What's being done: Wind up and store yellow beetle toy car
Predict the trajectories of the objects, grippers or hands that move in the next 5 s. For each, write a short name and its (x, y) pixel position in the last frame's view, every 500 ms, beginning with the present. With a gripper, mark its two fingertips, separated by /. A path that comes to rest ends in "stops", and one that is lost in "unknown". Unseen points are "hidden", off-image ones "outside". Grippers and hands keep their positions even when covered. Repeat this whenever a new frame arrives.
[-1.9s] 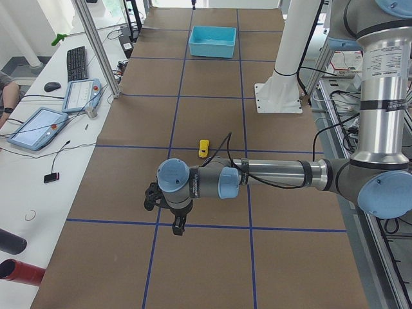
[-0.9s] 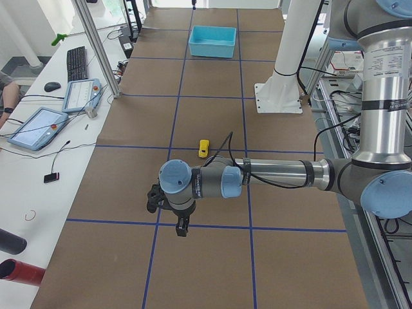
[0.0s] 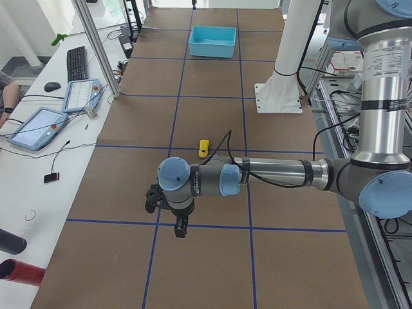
robot's left gripper: (184, 232)/(189, 208) (183, 232)/(188, 208) (183, 231)/(187, 207) (171, 213)/(178, 190) (171, 162)/(185, 147) (181, 136)/(198, 129) (185, 128)/(203, 125) (189, 125)/(207, 125) (186, 133)/(204, 133) (194, 137)/(211, 137) (195, 142)/(211, 142)

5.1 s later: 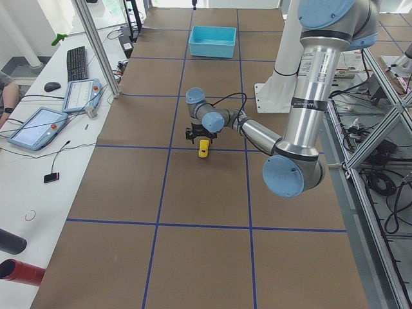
robot's left gripper: (194, 143)/(211, 143) (193, 143)/(210, 143) (195, 145)/(211, 144) (194, 145)/(211, 144) (195, 145)/(211, 144) (195, 146)/(211, 145) (198, 146)/(210, 145) (204, 144)/(211, 143) (204, 136)/(212, 136) stops

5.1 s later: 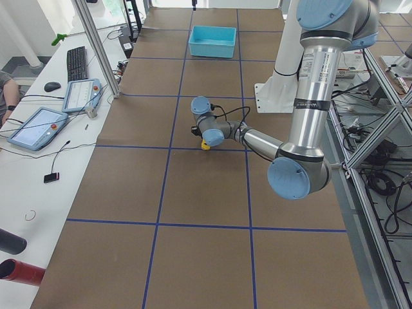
yellow beetle toy car: (206, 142) (206, 145) (207, 149) (207, 153) hidden hidden hidden hidden hidden hidden hidden
robot's left gripper: (203, 138)/(211, 138) (204, 141)/(212, 141) (205, 144)/(213, 144) (206, 149)/(214, 149) (204, 152)/(212, 152) (204, 158)/(212, 158) (202, 164)/(211, 164) (203, 171)/(211, 171) (202, 179)/(210, 179) (201, 187)/(210, 187) (203, 195)/(214, 195)

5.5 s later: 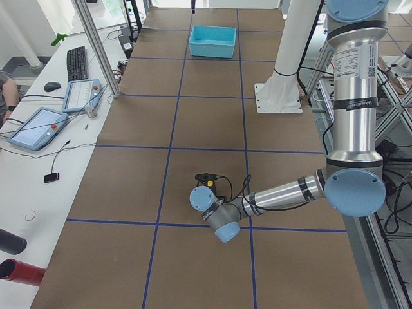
yellow beetle toy car: (210, 191) (213, 148) (215, 105) (217, 72) (218, 63) stops
robot's left gripper: (200, 200)/(219, 200) (200, 200)/(219, 200) (195, 192)/(214, 190) (190, 187)/(208, 179) (186, 188)/(201, 176) (174, 193)/(185, 177) (164, 191)/(171, 173) (166, 184)/(171, 166) (168, 190)/(173, 172) (172, 201)/(177, 182) (177, 206)/(180, 185)
robot's right gripper: (195, 14)/(195, 8) (195, 14)/(195, 8) (194, 14)/(195, 8) (194, 14)/(195, 8) (194, 14)/(195, 8) (194, 14)/(195, 8) (194, 14)/(195, 8) (194, 14)/(194, 8) (192, 13)/(192, 8) (189, 18)/(186, 13) (188, 27)/(183, 21)

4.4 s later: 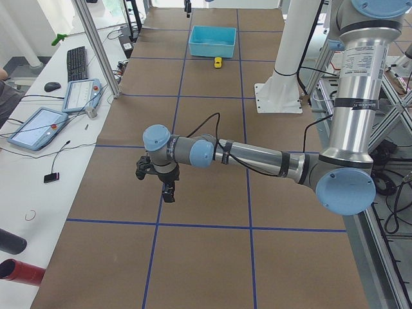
yellow beetle toy car: (218, 63) (218, 63) (218, 63) (218, 63) (218, 63) (218, 63) (218, 63) (218, 61) (217, 53) (217, 45) (216, 40)
robot's left gripper: (172, 200)/(176, 181) (177, 206)/(180, 185) (181, 209)/(182, 187) (183, 206)/(184, 185) (184, 208)/(184, 186) (184, 223)/(183, 201) (183, 230)/(182, 207) stops
robot's right gripper: (189, 17)/(187, 12) (187, 26)/(182, 20) (198, 38)/(191, 32) (214, 50)/(203, 47) (219, 56)/(206, 53) (223, 60)/(211, 58) (224, 61)/(212, 59) (224, 64)/(213, 63) (222, 63)/(216, 62) (222, 54)/(216, 53) (220, 36)/(214, 36)

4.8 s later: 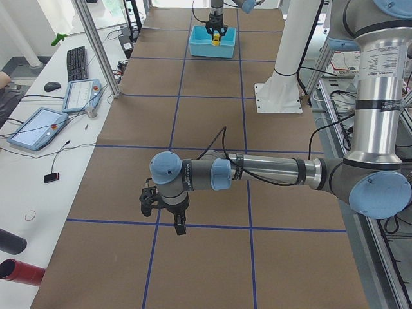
robot's right gripper: (220, 42)/(214, 41) (221, 29)/(215, 28) (219, 37)/(214, 36) (219, 39)/(213, 39) (217, 41)/(212, 41) (221, 40)/(210, 39) (221, 19)/(211, 16) outside outside outside outside

